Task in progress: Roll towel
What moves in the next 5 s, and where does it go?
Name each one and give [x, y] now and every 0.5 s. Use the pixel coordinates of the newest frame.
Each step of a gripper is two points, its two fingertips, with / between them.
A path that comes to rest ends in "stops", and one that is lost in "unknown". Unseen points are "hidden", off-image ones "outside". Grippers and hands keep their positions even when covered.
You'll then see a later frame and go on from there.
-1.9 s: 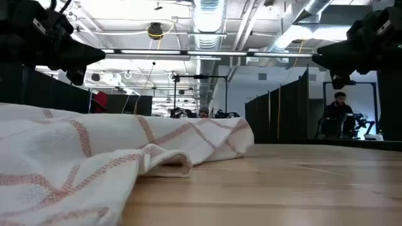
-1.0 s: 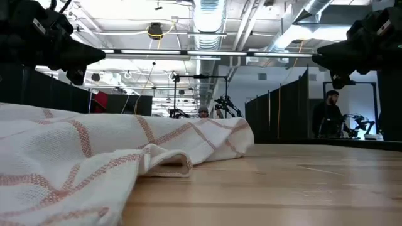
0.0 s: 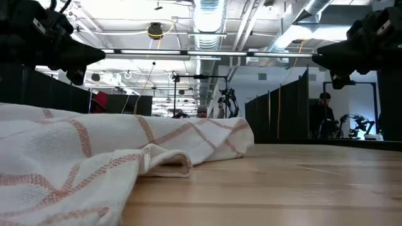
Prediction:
white towel with red checks: [94, 157] [94, 157] [94, 157] [94, 157] [94, 157] [94, 157] [94, 157] [94, 157] [94, 157] [88, 156] [85, 156]
robot's left gripper: [105, 57]/[105, 57] [106, 42]/[106, 42] outside outside outside outside outside outside outside stops
robot's right gripper: [316, 54]/[312, 60] [316, 54]/[312, 60] [316, 47]/[312, 54] [315, 43]/[313, 53] [315, 49]/[313, 58] stops

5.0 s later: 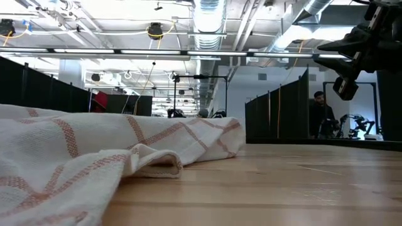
white towel with red checks: [85, 156] [80, 155] [74, 155] [70, 154] [71, 154] [74, 155] [84, 155] [108, 157] [116, 158] [122, 159] [125, 159]
robot's right gripper: [317, 52]/[314, 61] [317, 52]/[314, 61] [316, 52]/[314, 61] [316, 52]/[314, 61] [322, 43]/[317, 53] [293, 30]/[288, 40] [314, 15]/[309, 41] [183, 17]/[201, 68] [185, 70]/[215, 112] [192, 107]/[225, 142] [133, 152]/[172, 191]

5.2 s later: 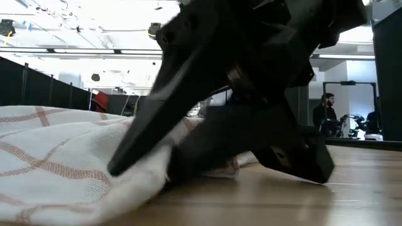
white towel with red checks: [126, 158] [143, 112] [150, 109] [151, 110] [150, 103] [168, 113] [170, 114] [171, 115] [171, 116] [173, 116] [171, 108]
robot's right gripper: [146, 167]/[159, 179] [225, 46]/[225, 46] outside outside outside outside outside outside outside outside outside

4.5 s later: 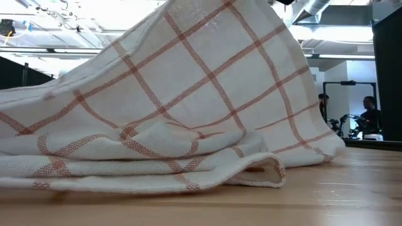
white towel with red checks: [173, 116] [171, 108] [170, 99] [183, 99] [201, 103] [201, 99] [205, 91] [213, 83] [223, 73] [224, 65] [228, 63]
robot's left gripper: outside outside outside outside [139, 0]/[139, 0] [144, 14]/[144, 14] [151, 15]/[151, 15] [156, 4]/[156, 4] outside outside outside
robot's right gripper: outside outside outside outside outside outside [267, 5]/[267, 5] [268, 5]/[268, 5] outside outside outside

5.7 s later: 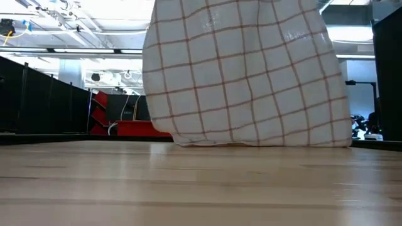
white towel with red checks: [242, 68] [234, 77] [230, 45] [235, 53] [239, 60] [246, 70] [258, 86] [255, 100] [254, 108] [264, 114] [270, 119]
robot's left gripper: outside outside outside outside outside outside outside outside outside [182, 36]/[182, 36] [187, 49]/[187, 49]
robot's right gripper: outside outside outside outside outside outside outside [365, 2]/[365, 2] [350, 19]/[350, 19] [335, 30]/[335, 30] [334, 45]/[334, 45]

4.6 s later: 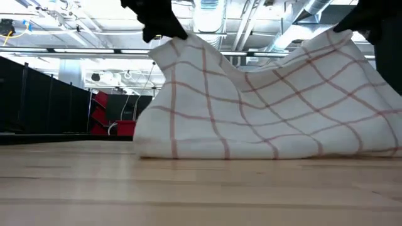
white towel with red checks: [267, 116] [271, 120] [272, 125] [273, 131] [274, 136] [276, 141] [276, 146] stops
robot's left gripper: [187, 38]/[187, 38] [185, 53]/[185, 53] [184, 68]/[184, 68] [189, 92]/[189, 92] [185, 94]/[187, 93] [186, 93]/[189, 89] [188, 94]/[190, 91] stops
robot's right gripper: [335, 32]/[335, 32] [334, 53]/[334, 53] [330, 73]/[330, 73] [327, 92]/[327, 92] [326, 95]/[330, 96] [318, 80]/[325, 85] [295, 100]/[296, 103] [284, 123]/[284, 122] [288, 136]/[285, 135] [295, 135]/[292, 136] [299, 139]/[297, 140]

